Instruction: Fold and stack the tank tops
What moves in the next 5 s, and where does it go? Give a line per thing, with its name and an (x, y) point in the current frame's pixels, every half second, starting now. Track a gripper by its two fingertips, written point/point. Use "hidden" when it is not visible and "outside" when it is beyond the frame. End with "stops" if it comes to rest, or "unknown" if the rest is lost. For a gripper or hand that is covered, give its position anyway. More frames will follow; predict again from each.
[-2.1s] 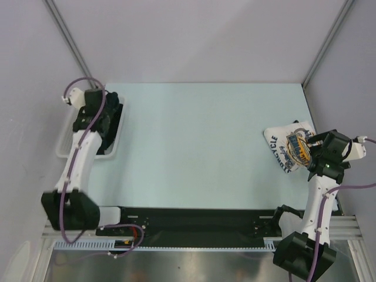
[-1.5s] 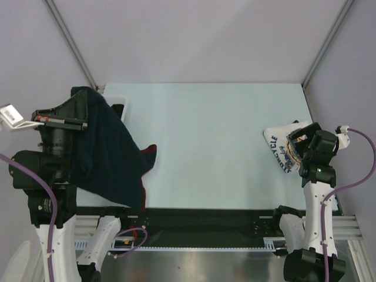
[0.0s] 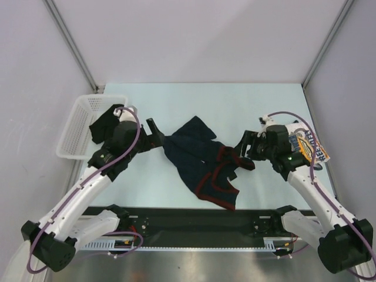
robot's left gripper: (143, 141)/(163, 135) (172, 134)/(191, 135) (183, 132)/(201, 135) (187, 137)/(205, 141) (224, 157)/(226, 166) (229, 154)/(236, 163) (205, 138)/(223, 145) (188, 132)/(206, 136) (185, 135)/(203, 140) (200, 140)/(216, 149) (210, 144)/(221, 150)
robot's right gripper: (234, 150)/(247, 152) (234, 162)/(244, 163) (216, 160)/(225, 162) (217, 155)/(217, 155) (222, 151)/(222, 151) (224, 151)/(224, 151) (229, 151)/(229, 151) (230, 161)/(230, 161) (231, 168)/(231, 168) stops

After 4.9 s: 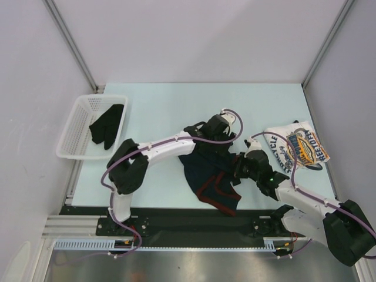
navy tank top with red trim and number 23: (210, 165) (204, 160) (191, 167) (187, 172) (187, 173) (187, 173) (191, 172) stops
robot's left gripper: (212, 141)/(226, 149) (191, 135)/(191, 135) (126, 120)/(126, 120) (120, 138)/(138, 129) (178, 136)/(196, 138) (195, 142)/(205, 143) (176, 119)/(176, 119) (177, 131)/(194, 133) (172, 145)/(185, 149) (170, 150)/(183, 156) (175, 154)/(181, 157)
robot's right gripper: (230, 167)/(230, 167) (231, 162)/(231, 162) (225, 153)/(225, 153) (226, 174)/(226, 174) (227, 175)/(227, 175) (227, 176)/(227, 176) (230, 161)/(230, 161) (233, 166)/(233, 166) (238, 179)/(238, 179) stops

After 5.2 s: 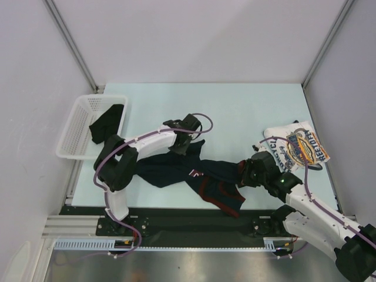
navy tank top with red trim and number 23: (190, 173) (188, 170) (185, 170) (184, 170) (185, 171) (195, 155) (165, 126) (187, 165) (193, 160) (194, 155) (194, 155)
robot's left gripper: (176, 152)/(176, 152) (131, 144)/(146, 138) (146, 133)/(165, 129) (155, 136)/(173, 136) (163, 145)/(163, 145) (149, 109)/(149, 109) (94, 109)/(94, 109) (105, 129)/(105, 129) (138, 123)/(142, 120) (133, 125)/(151, 116) (136, 159)/(154, 151)
robot's right gripper: (238, 178)/(238, 178) (238, 168)/(238, 168) (230, 183)/(230, 183) (231, 184)/(231, 184) (229, 182)/(229, 182) (231, 139)/(231, 139) (245, 111)/(245, 111) (252, 120)/(252, 120) (217, 93)/(226, 95) (226, 126)/(237, 129) (240, 158)/(251, 161)

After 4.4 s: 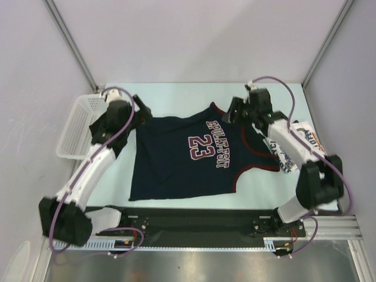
navy tank top with red trim and number 23: (194, 155) (194, 155) (194, 155) (195, 151) (196, 144) (197, 136) (197, 135) (197, 135) (197, 135) stops
robot's left gripper: (132, 119)/(149, 110) (135, 158)/(153, 150) (137, 160)/(155, 152) (142, 145)/(159, 138) (151, 130)/(167, 124) (150, 131)/(167, 125) (143, 149)/(160, 143) (137, 167)/(153, 158) (134, 179)/(149, 168) (136, 177)/(145, 170) (140, 177)/(145, 173)
robot's right gripper: (223, 119)/(234, 121) (239, 159)/(250, 162) (231, 141)/(241, 144) (229, 127)/(239, 130) (232, 118)/(242, 122) (230, 115)/(242, 121) (227, 142)/(238, 145) (229, 170)/(238, 173) (233, 170)/(233, 170) (241, 172)/(241, 172) (242, 172)/(242, 172)

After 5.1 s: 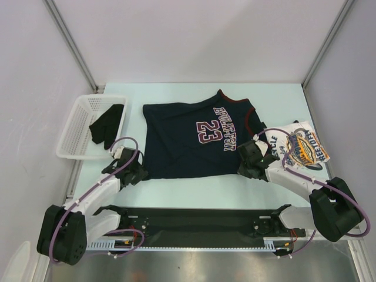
navy tank top with red trim and number 23: (199, 137) (199, 138) (198, 139) (198, 139) (198, 139) (200, 136) (202, 130) (202, 128) stops
robot's left gripper: (141, 177)/(145, 174) (138, 176)/(138, 176) (135, 181)/(135, 181) (133, 186)/(142, 176) (142, 181)/(142, 181) (141, 168)/(141, 168) (141, 151)/(141, 151) (140, 142)/(140, 142) (142, 137)/(142, 137) (134, 135)/(147, 125) (135, 152)/(149, 142)
robot's right gripper: (242, 172)/(242, 172) (243, 172)/(243, 172) (241, 174)/(241, 174) (240, 169)/(240, 169) (240, 169)/(240, 169) (241, 154)/(241, 154) (238, 141)/(238, 141) (237, 133)/(237, 133) (237, 132)/(237, 132) (233, 128)/(242, 131) (241, 142)/(255, 149)

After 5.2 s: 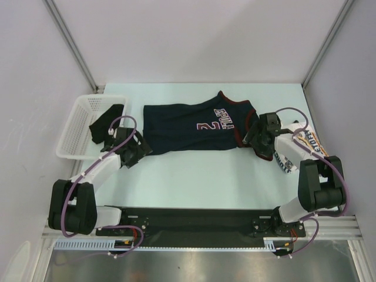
navy tank top with red trim and number 23: (203, 126) (203, 126) (203, 126) (203, 130) (203, 137) (203, 143) stops
robot's left gripper: (137, 161)/(150, 150) (142, 161)/(153, 151) (141, 158)/(151, 147) (143, 152)/(143, 152) (137, 158)/(137, 158) (125, 171)/(135, 156) (128, 143)/(142, 132) (139, 129)/(153, 120) (139, 116)/(153, 108) (139, 112)/(153, 106) (145, 114)/(157, 110)
robot's right gripper: (245, 142)/(258, 151) (245, 140)/(254, 149) (243, 138)/(253, 150) (252, 146)/(252, 146) (259, 159)/(259, 159) (259, 161)/(269, 169) (238, 127)/(248, 131) (221, 104)/(233, 107) (219, 104)/(228, 105) (229, 107)/(229, 107) (230, 104)/(230, 104)

